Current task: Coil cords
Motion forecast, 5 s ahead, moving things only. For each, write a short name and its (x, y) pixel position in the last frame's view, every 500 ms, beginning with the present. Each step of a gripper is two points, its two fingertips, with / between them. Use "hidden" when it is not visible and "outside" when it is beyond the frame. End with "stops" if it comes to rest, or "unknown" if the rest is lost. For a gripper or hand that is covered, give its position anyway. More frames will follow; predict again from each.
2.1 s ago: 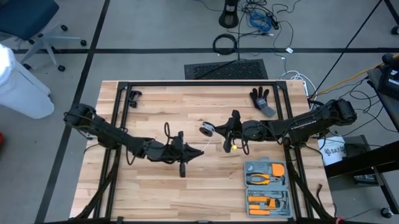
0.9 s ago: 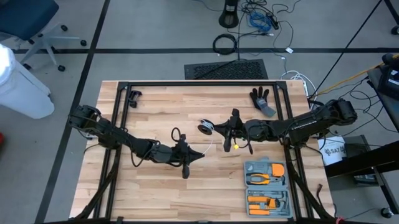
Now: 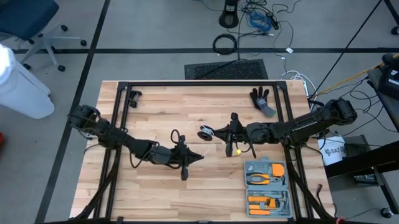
black spool: (206, 133) (208, 136) (209, 134) (212, 129) (213, 122) (213, 114) (216, 115) (219, 118) (221, 119) (221, 120) (220, 125)
white cord: (208, 141) (208, 144) (206, 138) (199, 127) (199, 123) (210, 133) (212, 139) (207, 143) (207, 146) (211, 147) (213, 148)
robot's left gripper: (203, 158)/(203, 158) (202, 160)/(202, 160) (194, 153)/(194, 153) (170, 129)/(170, 129) (170, 127)/(170, 127) (203, 165)/(203, 165) (203, 176)/(203, 176) (187, 170)/(187, 170) (184, 167)/(184, 171) (185, 141)/(187, 149) (200, 133)/(200, 142)
robot's right gripper: (211, 133)/(211, 133) (212, 135)/(212, 135) (215, 133)/(215, 133) (219, 128)/(219, 128) (220, 121)/(220, 121) (218, 114)/(218, 114) (221, 113)/(221, 113) (226, 118)/(226, 118) (227, 117)/(227, 117) (226, 119)/(226, 119) (225, 125)/(225, 125)

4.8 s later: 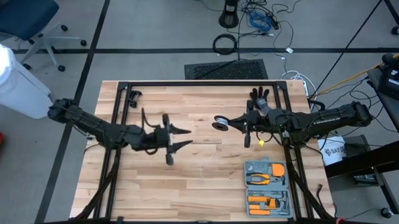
black spool: (221, 123) (218, 127) (216, 132) (214, 136) (213, 136) (213, 137) (213, 136) (213, 137) (213, 140) (212, 142) (208, 141)
white cord: (213, 147) (213, 150) (213, 152) (213, 154) (213, 154) (213, 154) (213, 154) (213, 155) stops
robot's left gripper: (192, 132)/(193, 141) (205, 133)/(206, 142) (207, 135)/(207, 144) (203, 132)/(204, 141) (206, 135)/(206, 144) (208, 136)/(208, 144) (208, 138)/(208, 139) (208, 140)/(208, 140) (208, 143)/(208, 143) (208, 145)/(208, 145) (202, 141)/(202, 141)
robot's right gripper: (226, 123)/(226, 123) (221, 131)/(221, 131) (219, 132)/(219, 132) (219, 133)/(219, 133) (219, 134)/(219, 134) (218, 135)/(218, 135) (217, 134)/(217, 134) (219, 135)/(219, 132) (226, 132)/(226, 127) (220, 136)/(220, 130) (215, 135)/(215, 129)

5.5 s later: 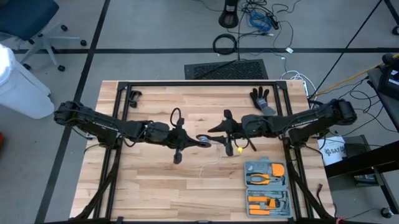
white cord: (211, 157) (211, 157) (211, 157) (211, 156) (210, 154) (207, 152) (207, 152) (207, 151) (202, 147) (195, 142) (193, 142)
robot's left gripper: (199, 143)/(199, 143) (199, 144)/(199, 144) (199, 139)/(199, 143) (193, 138)/(193, 143) (196, 150)/(196, 155) (208, 143)/(210, 149) (215, 139)/(218, 148) (216, 143)/(216, 144) (198, 146)/(198, 146) (178, 142)/(178, 142) (191, 147)/(191, 147)
robot's right gripper: (207, 138)/(207, 132) (207, 138)/(207, 135) (207, 137)/(207, 137) (209, 134)/(209, 134) (210, 130)/(210, 130) (214, 133)/(214, 133) (214, 133)/(214, 133) (214, 133)/(214, 133) (214, 136)/(214, 136) (215, 137)/(215, 137) (211, 131)/(211, 131)

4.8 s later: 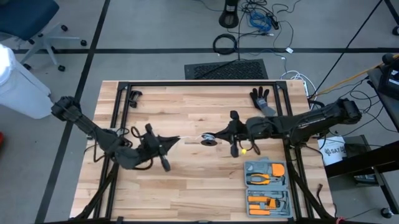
black spool: (209, 139) (206, 132) (204, 126) (214, 131) (223, 138) (221, 138) stops
white cord: (190, 138) (197, 147) (203, 157) (200, 162) (198, 166) stops
robot's left gripper: (180, 137)/(180, 137) (206, 158)/(206, 158) (211, 162)/(211, 162) (197, 159)/(197, 160) (190, 152)/(191, 161) (187, 151)/(188, 161) (195, 146)/(196, 157) (206, 144)/(208, 155) (208, 145)/(210, 155) (209, 148)/(210, 158) (209, 143)/(210, 154)
robot's right gripper: (213, 135)/(213, 135) (211, 123)/(211, 123) (210, 123)/(210, 123) (221, 128)/(221, 128) (228, 134)/(228, 134) (226, 134)/(226, 134) stops

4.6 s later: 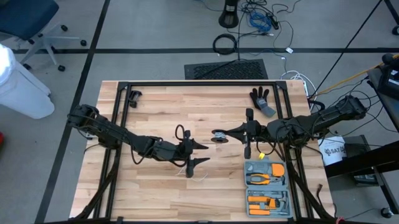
black spool: (219, 136) (219, 136) (219, 136) (219, 136) (219, 136) (214, 133) (207, 127) (210, 127) (213, 132) (214, 136) (215, 141)
white cord: (197, 166) (197, 165) (196, 164) (195, 162) (194, 153) (195, 146) (202, 155) (202, 164) (201, 167) (206, 168) (210, 170)
robot's left gripper: (208, 148)/(209, 158) (209, 142)/(211, 152) (210, 145)/(211, 150) (201, 143)/(201, 144) (184, 141)/(184, 141) (184, 135)/(184, 135) (206, 166)/(206, 166) (200, 160)/(200, 161) (192, 164)/(193, 175) (202, 156)/(205, 167) (205, 150)/(211, 159)
robot's right gripper: (225, 133)/(225, 133) (225, 132)/(225, 132) (225, 132)/(225, 132) (225, 133)/(225, 133) (225, 133)/(225, 133) (219, 130)/(219, 130) (211, 124)/(211, 124) (217, 120)/(217, 120) (220, 139)/(220, 139) stops

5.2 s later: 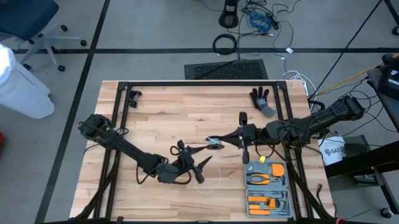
black spool: (215, 142) (216, 148) (218, 154) (219, 157) (221, 164) (222, 166) (220, 162) (218, 160) stops
robot's left gripper: (207, 146)/(212, 156) (207, 152)/(212, 160) (210, 150)/(214, 159) (213, 153)/(216, 160) (213, 157)/(215, 164) (215, 164)/(217, 173) (218, 159)/(220, 169) (220, 174)/(219, 180) (213, 159)/(215, 166) (212, 153)/(217, 164) (214, 151)/(217, 159)
robot's right gripper: (220, 139)/(220, 139) (222, 145)/(222, 145) (223, 149)/(223, 149) (223, 149)/(223, 149) (226, 157)/(226, 157) (226, 160)/(226, 160) (223, 153)/(223, 153) stops

